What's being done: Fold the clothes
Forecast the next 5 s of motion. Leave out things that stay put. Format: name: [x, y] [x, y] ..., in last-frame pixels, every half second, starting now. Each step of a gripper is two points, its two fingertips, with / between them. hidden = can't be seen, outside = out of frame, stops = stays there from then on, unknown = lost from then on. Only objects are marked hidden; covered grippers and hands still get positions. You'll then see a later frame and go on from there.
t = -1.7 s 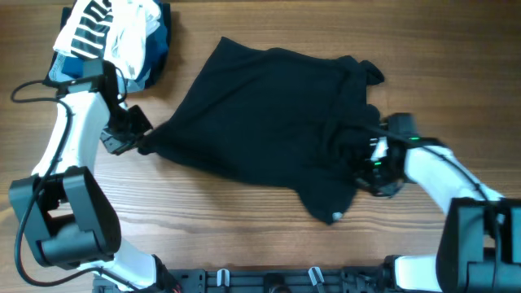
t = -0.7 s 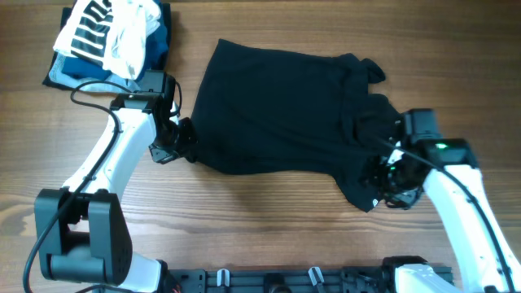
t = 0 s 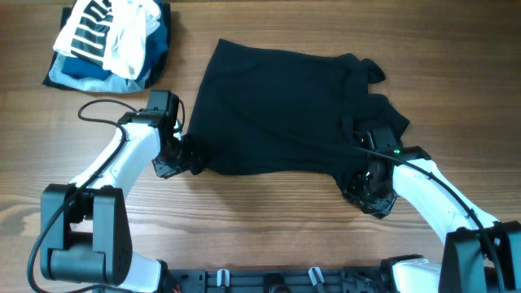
black shirt: [293, 116] [289, 118] [285, 120] [346, 130] [417, 142] [445, 149] [445, 148] [445, 148] [445, 148] [440, 146] [405, 123]
robot's left gripper: [190, 167]/[190, 167] [183, 163]/[183, 163] [151, 167]/[151, 167] [120, 63]/[120, 63] outside outside [321, 89]/[321, 89] [371, 120]/[390, 138] [370, 116]/[385, 136] [393, 149]/[393, 149] [310, 84]/[310, 84]
robot's right gripper: [346, 196]/[364, 207] [358, 198]/[358, 198] [378, 178]/[378, 179] [431, 113]/[431, 113] outside [508, 52]/[509, 52] [506, 52]/[507, 52] [504, 57]/[504, 57] [501, 62]/[501, 63] stops

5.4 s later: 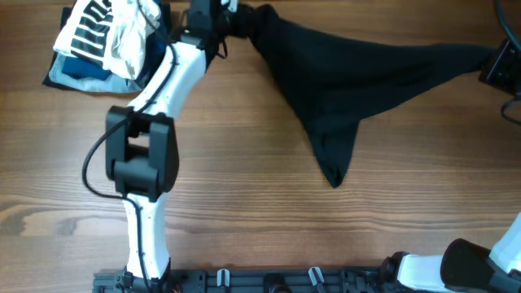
black shirt: [348, 80] [363, 94] [363, 93] [363, 88] [363, 84] [366, 87] [370, 96] [378, 98] [378, 98] [377, 98] [366, 87]
robot's left gripper: [241, 7]/[254, 10] [252, 102]/[280, 111] [335, 129]/[351, 161] [343, 107]/[363, 138] [275, 63]/[275, 63] [258, 84]/[259, 85] [233, 103]/[249, 110] [253, 94]/[273, 106] [282, 87]/[306, 106] [297, 102]/[300, 105] [275, 74]/[275, 74]
robot's right gripper: [487, 62]/[487, 62] [483, 60]/[483, 60] [482, 60]/[483, 60] [482, 60]/[483, 60] [490, 60]/[490, 61] [504, 70]/[504, 70] [508, 74]/[509, 74] [510, 74]/[510, 74] stops

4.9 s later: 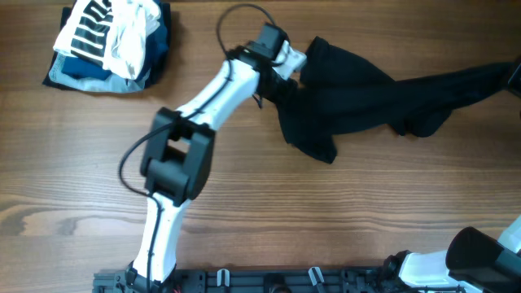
black shirt: [373, 98] [334, 63] [292, 76] [328, 30] [337, 26] [317, 66] [317, 69] [317, 69] [318, 67] [323, 75] [327, 90]
robot's left gripper: [289, 96]/[289, 96] outside outside outside outside [217, 97]/[218, 97] [211, 105]/[230, 106] [221, 108]/[234, 108] [225, 105]/[225, 105] [213, 88]/[213, 88] [187, 108]/[188, 108]
robot's right gripper: [510, 74]/[510, 74] [514, 57]/[514, 57] outside outside outside [410, 74]/[410, 74] [418, 83]/[418, 83] [419, 80]/[419, 80] [419, 80]/[419, 80] [437, 83]/[437, 83] [434, 146]/[434, 146]

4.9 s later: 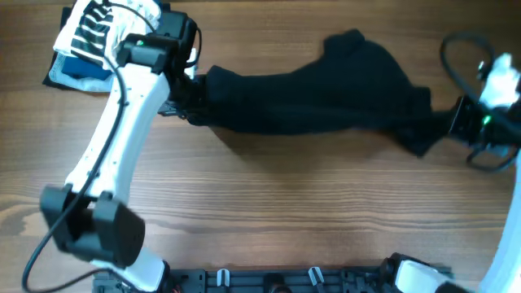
black shirt: [330, 94] [318, 72] [316, 88] [330, 49] [328, 29] [317, 59] [309, 90] [304, 111] [311, 108] stops
robot's left gripper: [192, 109]/[193, 109] [179, 49]/[179, 49] [106, 3]/[106, 3] outside outside [174, 59]/[174, 59] [173, 114]/[173, 114] [194, 156]/[194, 156] [202, 116]/[202, 116] [184, 111]/[218, 103] [177, 26]/[218, 24]
robot's right gripper: [447, 125]/[447, 126] [468, 86]/[468, 86] outside outside outside [435, 55]/[435, 55] [451, 108]/[451, 108] [429, 164]/[430, 164] [426, 132]/[426, 132] [405, 120]/[423, 131] [413, 40]/[440, 44]

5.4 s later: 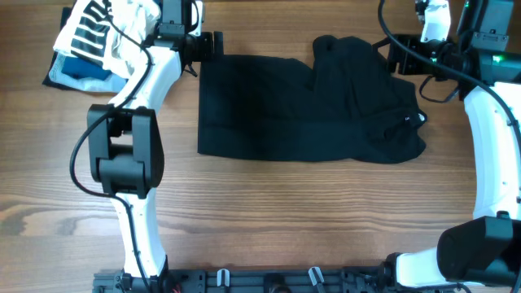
robot's left gripper: [186, 44]/[220, 45] [202, 55]/[225, 59] [212, 58]/[212, 58] [200, 70]/[200, 70] [199, 72]/[199, 72] [199, 72]/[199, 72] [199, 73]/[199, 73] [199, 73]/[199, 73] [199, 73]/[199, 73] [199, 74]/[199, 74] [198, 78]/[198, 78]
robot's right gripper: [374, 48]/[404, 47] [376, 44]/[403, 42] [390, 15]/[407, 13] [366, 26]/[385, 28] [349, 42]/[368, 43] [366, 56]/[366, 56] [368, 35]/[391, 36] [341, 43]/[362, 40] [350, 36]/[351, 36] [366, 46]/[366, 46] [352, 47]/[378, 47]

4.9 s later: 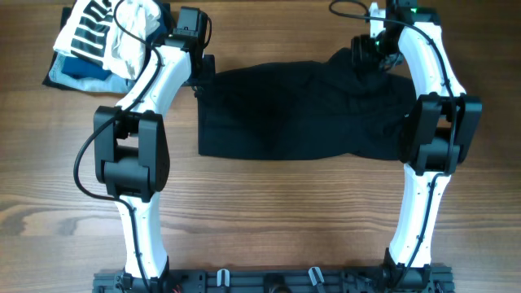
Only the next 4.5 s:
black shirt: [312, 112] [312, 112] [312, 112] [312, 110] [311, 106] [310, 119] [311, 124] stops
robot's left gripper: [198, 78]/[198, 78] [198, 78]/[198, 78] [198, 78]/[198, 78] [198, 79]/[198, 79] [185, 54]/[186, 54] [183, 84]/[184, 84] [192, 114]/[207, 113] [191, 112]/[224, 115] [195, 126]/[226, 132] [220, 131]/[220, 131]
robot's right gripper: [352, 55]/[378, 54] [354, 45]/[372, 44] [347, 56]/[366, 55] [357, 41]/[357, 41] [374, 35]/[374, 35] [373, 86]/[373, 86] [364, 131]/[367, 131] [339, 117]/[371, 120] [338, 115]/[369, 117] [342, 110]/[365, 114]

